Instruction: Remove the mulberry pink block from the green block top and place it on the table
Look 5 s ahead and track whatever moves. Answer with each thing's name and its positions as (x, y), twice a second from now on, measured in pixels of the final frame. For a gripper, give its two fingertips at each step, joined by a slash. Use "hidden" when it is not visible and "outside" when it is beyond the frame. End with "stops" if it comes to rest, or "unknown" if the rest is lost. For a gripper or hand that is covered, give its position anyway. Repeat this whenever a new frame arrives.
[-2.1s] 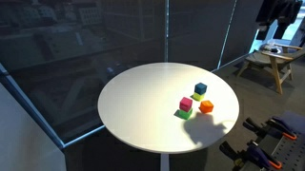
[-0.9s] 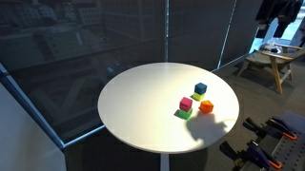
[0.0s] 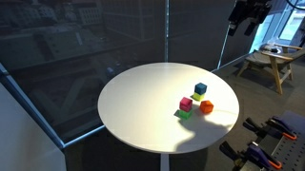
gripper: (246, 37)/(230, 37) (230, 49)/(216, 51) (220, 57)/(208, 60) (212, 61)/(202, 67) (204, 65)/(194, 72) (199, 70)/(189, 77) (197, 73)/(187, 79) (197, 73)/(186, 79) (197, 74)/(186, 80) (196, 78)/(185, 85) (195, 82)/(185, 88)

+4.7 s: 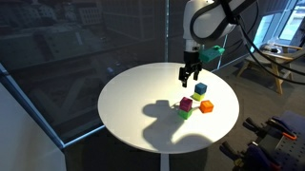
mulberry pink block: (186, 104) (186, 104) (186, 104) (186, 104) (186, 104) (186, 104) (186, 104) (186, 104) (185, 104) (181, 101) (177, 94)
gripper: (195, 80)/(185, 86) (195, 82)/(185, 89) (193, 84)/(183, 91) (190, 87)/(181, 95) (190, 90)/(182, 98) (191, 92)/(182, 100) (192, 94)/(184, 102) (193, 97)/(185, 105) (192, 101)/(187, 106) (187, 98)/(182, 103) (182, 91)/(177, 95)

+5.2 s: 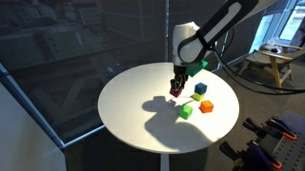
mulberry pink block: (176, 91) (179, 84) (179, 85) (179, 89) (180, 91) (183, 96) stops
gripper: (182, 88)/(177, 92) (186, 81)/(180, 85) (184, 82)/(179, 86) (184, 86)/(179, 90) (185, 88)/(180, 92) (187, 86)/(178, 92) (187, 86)/(178, 92) (186, 83)/(177, 89) (184, 78)/(174, 83) (187, 76)/(178, 82) (191, 74)/(181, 80)

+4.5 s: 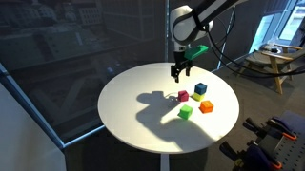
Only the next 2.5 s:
gripper: (188, 75)/(178, 81) (191, 74)/(181, 80) (192, 72)/(182, 79) (196, 68)/(185, 75) (201, 66)/(188, 71) (203, 66)/(189, 71)

